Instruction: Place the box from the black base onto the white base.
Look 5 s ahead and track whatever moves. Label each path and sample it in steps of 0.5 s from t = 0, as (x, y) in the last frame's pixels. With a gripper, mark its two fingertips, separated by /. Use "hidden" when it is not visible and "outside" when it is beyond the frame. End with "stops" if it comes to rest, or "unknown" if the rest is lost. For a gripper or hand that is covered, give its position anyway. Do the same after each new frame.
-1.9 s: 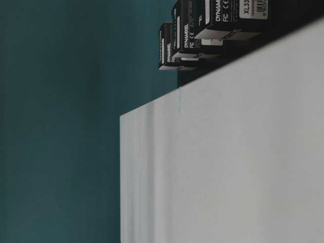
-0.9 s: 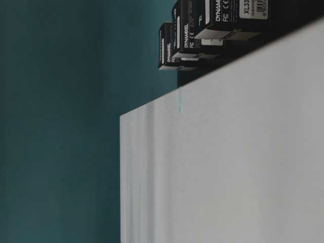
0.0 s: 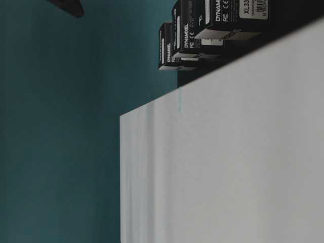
black robot gripper: (81, 14)/(78, 15) (77, 6)/(74, 7) (121, 11)/(118, 13) (146, 7)/(138, 14) (168, 10)/(156, 20) (179, 21)/(166, 31) (182, 26)/(168, 36) (181, 36)/(168, 46) (181, 43)/(168, 53) (181, 43)/(171, 50) (182, 42)/(173, 48)

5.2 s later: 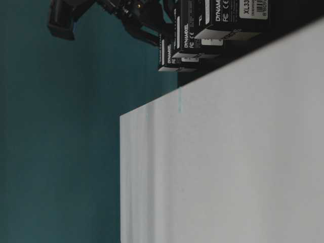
black Dynamixel box: (179, 48) (151, 51) (112, 61) (89, 70) (71, 80) (59, 90) (72, 107) (85, 124) (96, 135) (104, 136) (105, 135)
black robot gripper: (182, 43)/(174, 49) (161, 48)/(155, 53) (121, 59)/(117, 63) (98, 69)/(95, 72) (80, 78)/(78, 80) (68, 88)/(67, 90) (81, 105)/(80, 107) (95, 123)/(93, 123) (107, 134)/(104, 134) (116, 135)/(113, 135) (118, 134)/(114, 134)

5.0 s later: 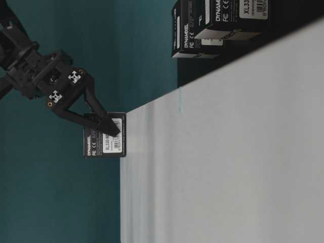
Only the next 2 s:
black robot gripper: (118, 134)/(114, 134) (117, 135)/(113, 134) (110, 130)/(105, 129) (90, 97)/(87, 99) (75, 76)/(72, 79)

